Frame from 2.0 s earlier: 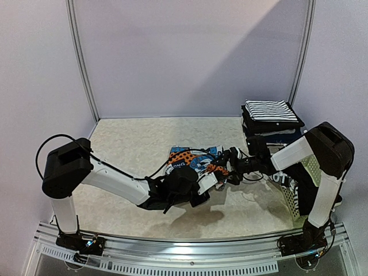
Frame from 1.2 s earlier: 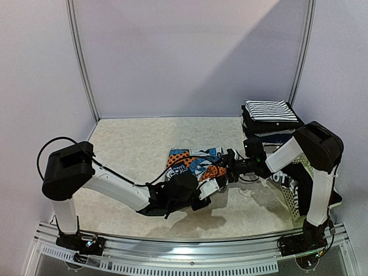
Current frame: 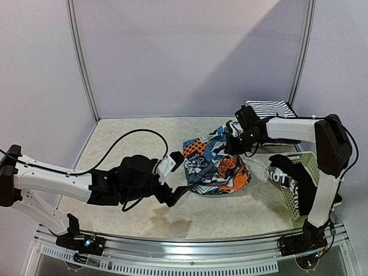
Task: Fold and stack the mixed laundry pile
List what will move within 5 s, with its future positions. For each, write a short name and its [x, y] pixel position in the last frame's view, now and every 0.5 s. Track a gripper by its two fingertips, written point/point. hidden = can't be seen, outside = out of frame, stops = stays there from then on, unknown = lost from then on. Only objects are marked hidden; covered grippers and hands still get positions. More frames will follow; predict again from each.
orange and blue patterned garment: [216, 162] [223, 146] [226, 130] [238, 107] [258, 97] [268, 101] [269, 108] [269, 113] stops
robot's left gripper: [172, 168]/[189, 188] [157, 172]/[175, 189] [157, 174]/[174, 190] [158, 177]/[174, 193] [159, 179]/[175, 195] [160, 182]/[176, 197] [163, 182]/[179, 197] [166, 181]/[181, 196] [167, 182]/[182, 197] [168, 184]/[183, 199] [169, 185]/[183, 200]
robot's right gripper: [225, 153]/[226, 153] [229, 136]/[230, 135] [228, 121]/[229, 120] [240, 95]/[241, 95] [266, 79]/[268, 79] [274, 91]/[275, 91] [278, 98]/[280, 98] [278, 96]/[292, 97] [278, 94]/[296, 101] [279, 126]/[294, 137] [283, 124]/[292, 134]

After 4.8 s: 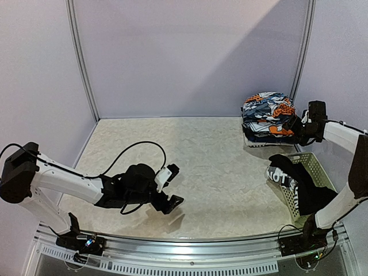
orange and blue patterned garment: [269, 113] [269, 113] [271, 113] [275, 114] [275, 114] [275, 115] stops
robot's left gripper: [168, 185]/[183, 200] [168, 186]/[182, 201] [168, 186]/[182, 201] [166, 187]/[181, 202] [173, 179]/[188, 194] [210, 138]/[227, 148] [232, 114]/[245, 118] [239, 115]/[250, 118] [225, 123]/[237, 127] [203, 126]/[217, 132] [181, 152]/[195, 160]
robot's right gripper: [282, 126]/[293, 136] [287, 130]/[289, 132] [294, 123]/[294, 123] [300, 125]/[301, 127] [294, 126]/[301, 133] [280, 98]/[286, 104] [290, 110]/[294, 113] [293, 117]/[296, 120] [285, 102]/[292, 108] [271, 107]/[280, 112] [260, 133]/[280, 138]

